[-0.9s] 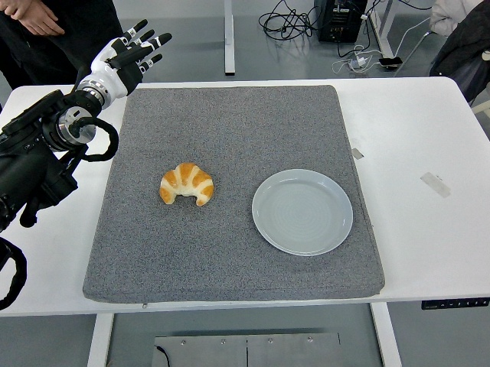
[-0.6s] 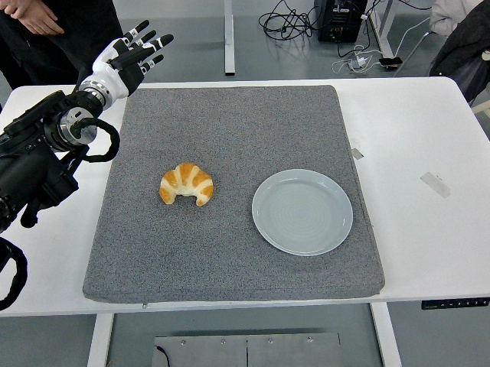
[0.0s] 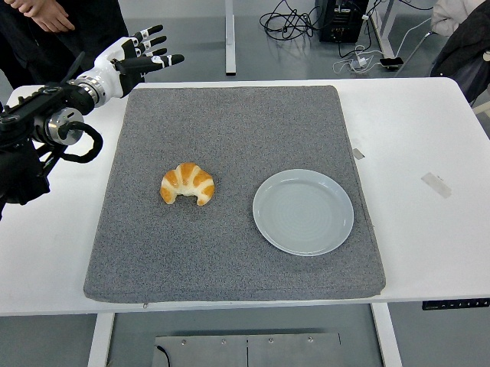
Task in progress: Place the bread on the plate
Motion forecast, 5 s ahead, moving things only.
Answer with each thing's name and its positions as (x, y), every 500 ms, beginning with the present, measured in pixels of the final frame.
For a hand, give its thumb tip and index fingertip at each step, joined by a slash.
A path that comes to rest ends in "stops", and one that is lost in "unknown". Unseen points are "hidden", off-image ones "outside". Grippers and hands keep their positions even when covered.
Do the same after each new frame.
croissant: (187, 183) (187, 183) (187, 183) (187, 183) (187, 183) (187, 183) (187, 183) (181, 182) (182, 146) (185, 118) (236, 130)
white and black robot hand: (183, 58)/(162, 28) (193, 107)/(193, 48) (185, 159)/(207, 101) (175, 185)/(207, 132) (180, 198)/(212, 147) (183, 202)/(214, 151) (184, 205)/(214, 157) (180, 197)/(202, 168) (183, 161)/(201, 136) (187, 134)/(204, 108) (237, 145)/(258, 121)

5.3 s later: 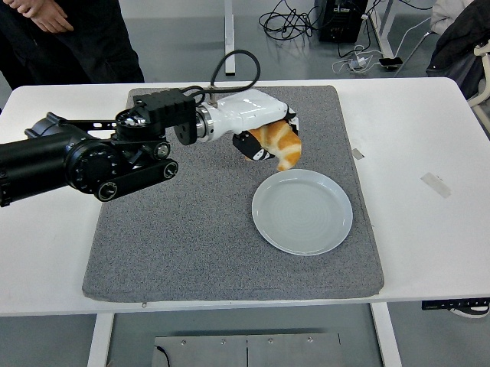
croissant: (274, 143) (294, 169) (295, 190) (284, 199) stops
white and black robot hand: (273, 156)/(297, 133) (293, 180)/(318, 160) (293, 200)/(319, 182) (283, 209)/(308, 192) (281, 214)/(313, 191) (279, 218)/(325, 182) (321, 174)/(364, 117) (291, 70)/(295, 28) (216, 20)/(189, 6) (174, 21)/(148, 13) (165, 31)/(140, 25)
human hand on the left: (66, 17)/(73, 30) (63, 18)/(69, 31) (60, 18)/(67, 31) (61, 19)/(67, 32) (61, 19)/(67, 32) (60, 19)/(67, 32) (61, 19)/(68, 32) (62, 19)/(69, 31) (63, 18)/(69, 31) (63, 18)/(70, 31) (51, 30)/(64, 46)
human hand on the right: (11, 4)/(26, 17) (9, 4)/(22, 17) (7, 4)/(19, 17) (7, 4)/(20, 18) (7, 4)/(19, 19) (6, 4)/(18, 19) (7, 4)/(20, 19) (8, 4)/(21, 18) (8, 4)/(22, 18) (8, 4)/(22, 18) (31, 19)/(35, 37)

